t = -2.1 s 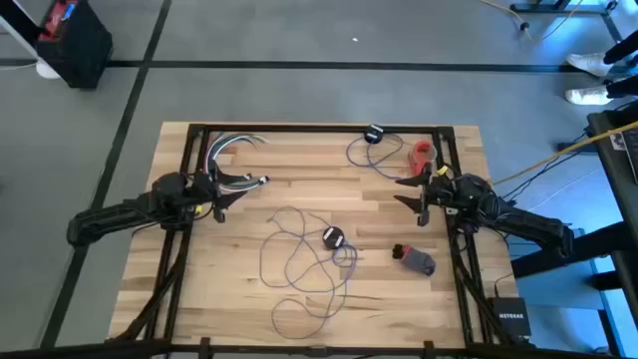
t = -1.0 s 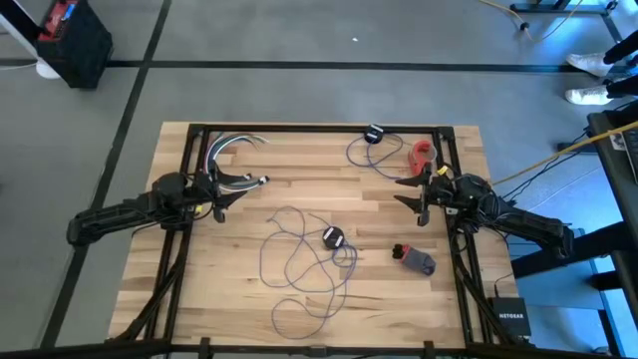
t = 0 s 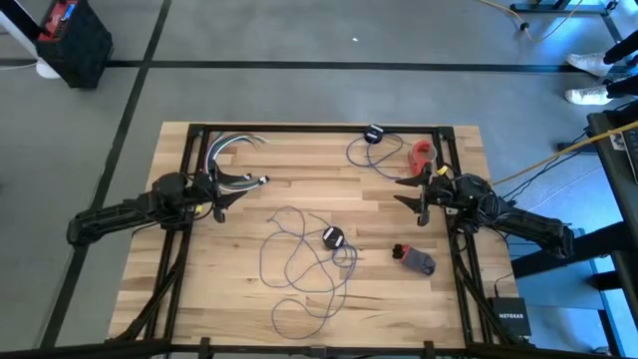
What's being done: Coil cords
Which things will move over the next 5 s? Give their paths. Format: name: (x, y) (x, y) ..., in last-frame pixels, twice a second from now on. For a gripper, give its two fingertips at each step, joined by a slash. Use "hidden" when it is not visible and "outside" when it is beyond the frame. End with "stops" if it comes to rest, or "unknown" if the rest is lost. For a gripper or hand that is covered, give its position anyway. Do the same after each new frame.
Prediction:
robot's left gripper: (247, 181)/(249, 192) (247, 181)/(249, 192) (247, 181)/(249, 192) (246, 179)/(247, 190) (243, 174)/(243, 184) (244, 171)/(243, 182) (281, 183)/(282, 195) (292, 189)/(293, 201) stops
robot's right gripper: (394, 196)/(395, 183) (394, 196)/(395, 183) (395, 188)/(399, 173) (400, 188)/(400, 175) (400, 178)/(401, 169) (392, 188)/(391, 175) (372, 203)/(371, 192) (362, 235)/(360, 221) (349, 244)/(343, 233) (342, 236)/(336, 227) (336, 229)/(336, 228)

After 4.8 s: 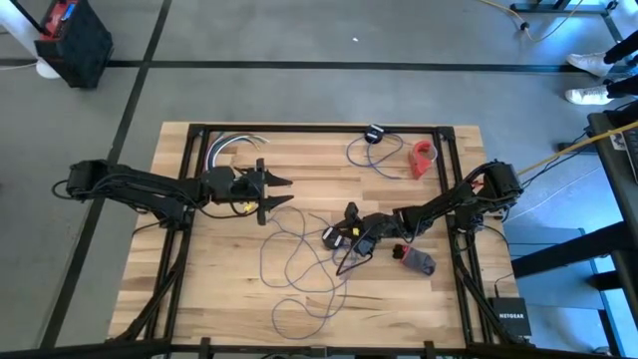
black round cord spool: (333, 237) (331, 232) (334, 212) (334, 209) (333, 210) (333, 210) (334, 209) (335, 209) (335, 208) (335, 209) (345, 193)
robot's left gripper: (293, 184)/(293, 197) (293, 184)/(293, 196) (297, 176)/(299, 188) (320, 194)/(321, 207) (322, 196)/(323, 209) (325, 196)/(326, 209) (328, 199)/(328, 210) (329, 203)/(329, 204) (329, 204)/(329, 204) (329, 204)/(329, 204) (322, 191)/(323, 198)
robot's right gripper: (337, 233)/(334, 227) (336, 223)/(336, 223) (342, 205)/(342, 204) (341, 205)/(341, 205) (340, 207)/(340, 207) (340, 206)/(340, 206) (338, 207)/(338, 206) (337, 207)/(338, 204) (348, 203)/(348, 196) (339, 207)/(339, 204) (349, 190)/(349, 190)

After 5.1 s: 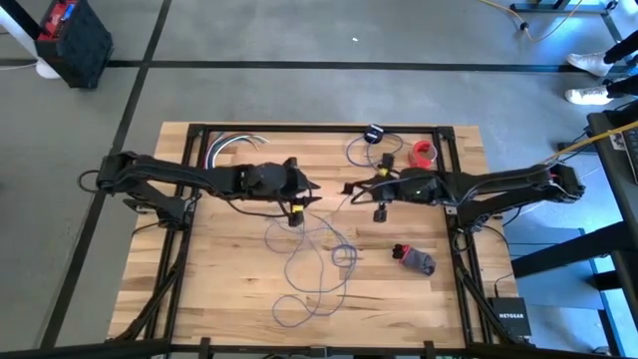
black round cord spool: (348, 188) (348, 163) (346, 161) (346, 167) (346, 167) (346, 167) (343, 170) (340, 173) (335, 169) (331, 166) (329, 165)
robot's left gripper: (320, 189)/(321, 199) (334, 192)/(335, 203) (333, 188)/(334, 198) (331, 188)/(331, 188) (330, 195)/(331, 204) (331, 194)/(333, 201) (320, 182)/(320, 182) (329, 184)/(329, 184) (339, 184)/(339, 184) (340, 176)/(340, 176) (333, 167)/(333, 168)
robot's right gripper: (355, 183)/(356, 182) (354, 161)/(355, 161) (353, 159)/(353, 158) (353, 164)/(353, 163) (353, 164)/(353, 163) (353, 164)/(353, 163) (353, 174)/(353, 174) (343, 166)/(343, 165) (338, 153)/(338, 153) (335, 160)/(335, 160) (335, 162)/(335, 162)

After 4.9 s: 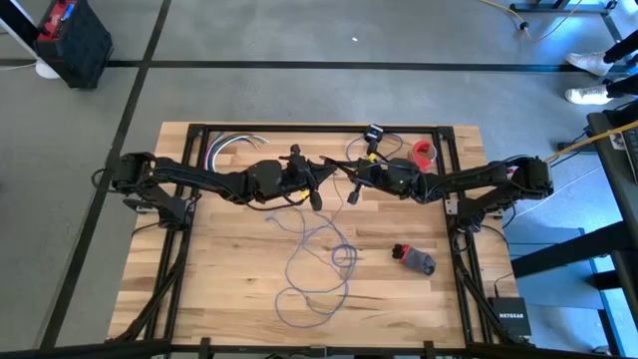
robot's left gripper: (336, 168)/(336, 168) (314, 168)/(314, 169) (309, 178)/(309, 179) (320, 184)/(324, 192) (324, 178)/(328, 184) (327, 178)/(329, 181) (335, 193)/(335, 193) (342, 192)/(342, 192) (332, 182)/(332, 182) (308, 169)/(308, 169) (303, 173)/(303, 173)

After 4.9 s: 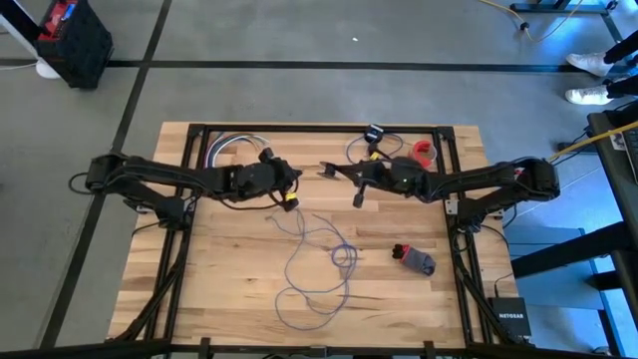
black round cord spool: (329, 171) (329, 167) (330, 163) (330, 165) (327, 172) (324, 168) (327, 162) (329, 157) (328, 158) (322, 157) (319, 156)
robot's left gripper: (302, 172)/(302, 172) (318, 178)/(319, 178) (342, 180)/(342, 180) (331, 171)/(331, 171) (311, 171)/(311, 172) (309, 167)/(310, 171) (306, 168)/(310, 178) (310, 170)/(314, 178) (312, 172)/(312, 174) (322, 170)/(323, 170) (335, 175)/(335, 175)
robot's right gripper: (335, 167)/(335, 167) (337, 158)/(337, 158) (336, 156)/(336, 156) (337, 162)/(337, 162) (334, 168)/(334, 167) (331, 164)/(331, 164) (335, 159)/(335, 159) (337, 151)/(337, 151) (337, 153)/(337, 153) (330, 152)/(331, 152) (326, 148)/(327, 147)

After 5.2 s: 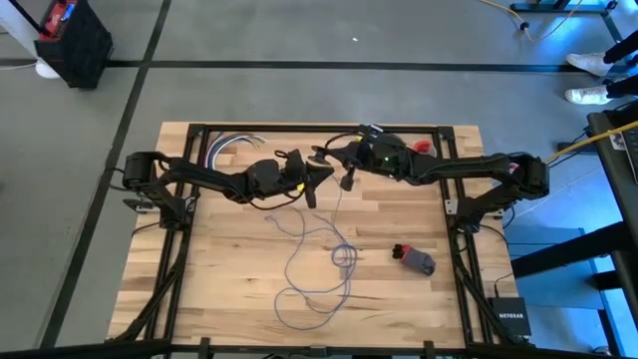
robot's left gripper: (334, 172)/(334, 172) (320, 167)/(320, 167) (304, 169)/(304, 169) (308, 184)/(310, 191) (312, 189)/(315, 196) (310, 183)/(311, 184) (307, 173)/(307, 173) (329, 175)/(329, 176) (330, 167)/(330, 168) (309, 167)/(309, 167) (298, 171)/(299, 171)
robot's right gripper: (328, 150)/(328, 150) (330, 156)/(330, 156) (330, 160)/(330, 159) (331, 159)/(331, 159) (331, 159)/(331, 159) (331, 160)/(331, 160) (331, 165)/(331, 165) (322, 150)/(322, 150) (324, 154)/(324, 154) (326, 161)/(326, 161) (325, 167)/(325, 167)

